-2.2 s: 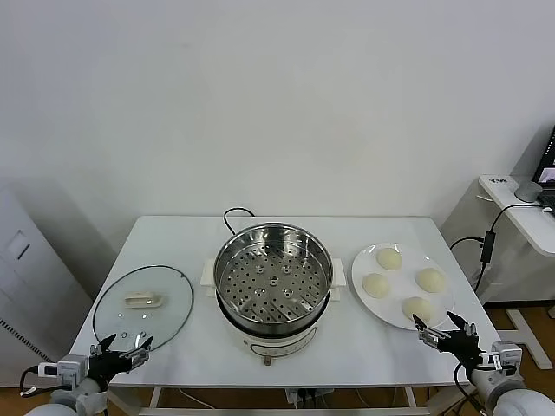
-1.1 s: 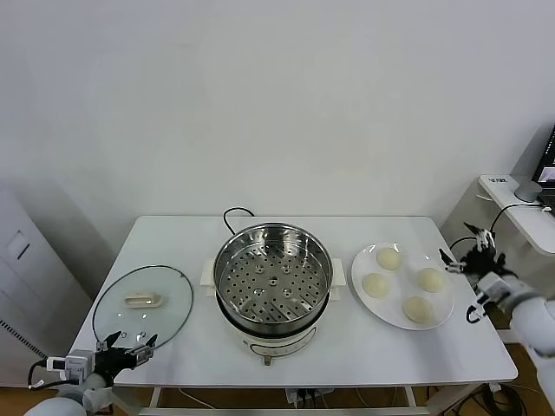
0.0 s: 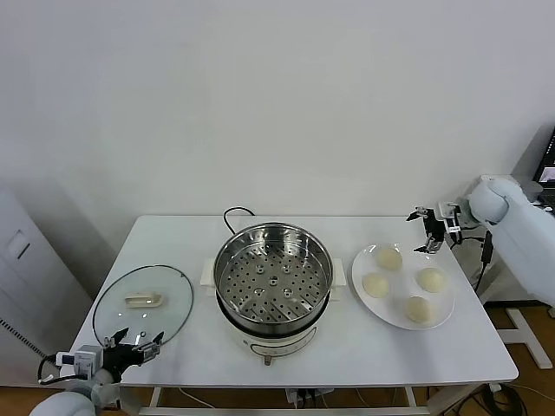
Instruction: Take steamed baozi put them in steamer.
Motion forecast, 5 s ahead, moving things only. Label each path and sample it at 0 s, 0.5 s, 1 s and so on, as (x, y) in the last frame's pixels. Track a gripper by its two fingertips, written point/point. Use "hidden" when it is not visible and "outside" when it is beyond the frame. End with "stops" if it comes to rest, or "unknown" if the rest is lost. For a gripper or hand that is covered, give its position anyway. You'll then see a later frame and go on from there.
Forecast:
white baozi: (388, 258) (388, 258) (388, 258) (388, 258) (389, 254) (382, 230) (335, 201) (292, 216) (274, 235) (274, 245) (274, 253)
robot's right gripper: (409, 224)/(414, 252) (400, 231)/(406, 258) (393, 241)/(398, 267) (392, 249)/(395, 270) (395, 251)/(398, 267) (377, 208)/(382, 225) (314, 194)/(327, 210) (276, 216)/(295, 225) (268, 239)/(287, 244) (267, 252)/(286, 256) (265, 246)/(295, 253)

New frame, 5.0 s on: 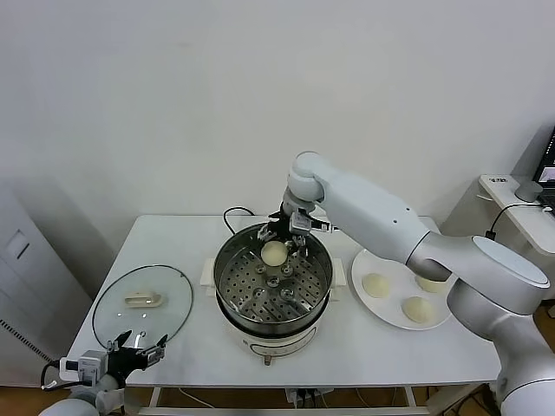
white baozi: (376, 285) (376, 285) (376, 285) (376, 285) (376, 285) (376, 285) (375, 280) (374, 264) (359, 243) (318, 213) (289, 234)
robot's right gripper: (264, 247)/(294, 255) (299, 226)/(331, 239) (350, 223)/(373, 247) (371, 242)/(385, 268) (375, 263)/(385, 288) (377, 271)/(387, 296) (376, 278)/(384, 297) (380, 269)/(386, 284) (361, 225)/(367, 241) (313, 208)/(317, 225) (273, 228)/(274, 246)

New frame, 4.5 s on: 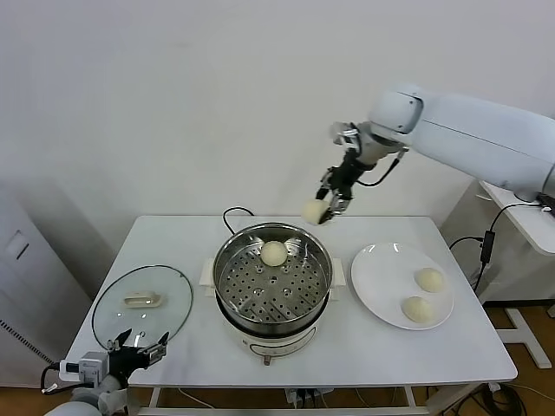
white baozi: (316, 211) (288, 235) (260, 260) (249, 273) (247, 276) stops
robot's right gripper: (310, 208)/(313, 226) (272, 230)/(272, 248) (261, 257)/(261, 275) (256, 269)/(254, 287) (260, 257)/(258, 287) (322, 232)/(328, 261) (387, 245)/(399, 274) (410, 266)/(425, 294) (414, 287)/(430, 314) (419, 299)/(432, 324) (415, 304)/(422, 320)

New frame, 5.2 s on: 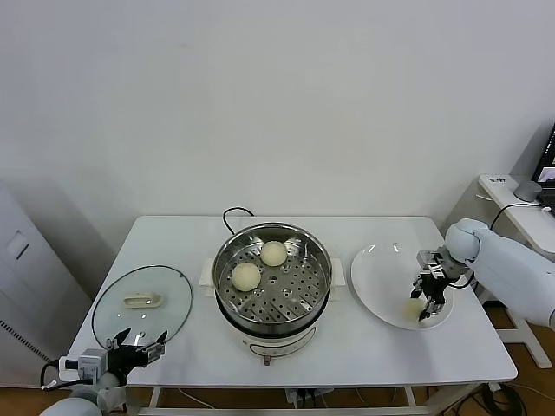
white baozi: (415, 309) (368, 277) (321, 246) (276, 261) (261, 294) (266, 307) stops
robot's right gripper: (415, 304)/(421, 320) (394, 257)/(404, 273) (321, 224)/(336, 239) (258, 263)/(279, 271) (251, 295)/(273, 297) (257, 310)/(280, 309) (254, 291)/(291, 292) (309, 226)/(340, 243) (384, 214)/(406, 238) (422, 234)/(440, 259) (428, 254)/(444, 280)

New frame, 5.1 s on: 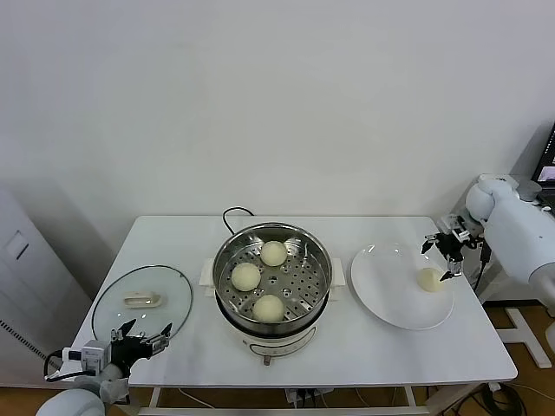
white baozi: (430, 279) (430, 279) (430, 276) (429, 273) (414, 241) (376, 226) (335, 238) (311, 255) (299, 268) (297, 277) (297, 277)
robot's right gripper: (427, 256)/(443, 282) (427, 266)/(441, 292) (427, 271)/(435, 288) (428, 267)/(434, 281) (414, 231)/(420, 246) (372, 220)/(378, 236) (330, 235)/(333, 251) (309, 252)/(310, 268) (301, 264)/(302, 282) (300, 259)/(302, 289) (320, 208)/(313, 235)

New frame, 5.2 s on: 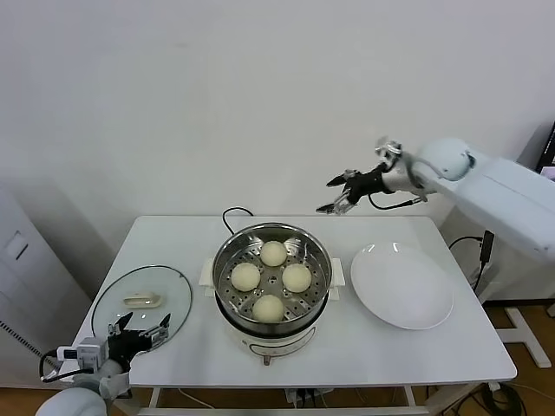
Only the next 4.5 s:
robot's left gripper: (131, 317)/(167, 317) (133, 302)/(168, 302) (124, 291)/(160, 295) (105, 279)/(138, 294) (116, 277)/(131, 298) (128, 288)/(134, 308) (131, 288)/(135, 308) (137, 279)/(141, 299) (139, 281)/(142, 293) (139, 282)/(140, 283)
robot's right gripper: (332, 187)/(320, 210) (375, 170)/(353, 185) (415, 213)/(389, 220) (434, 251)/(406, 254) (438, 262)/(409, 265) (435, 268)/(407, 271) (430, 271)/(403, 275) stops

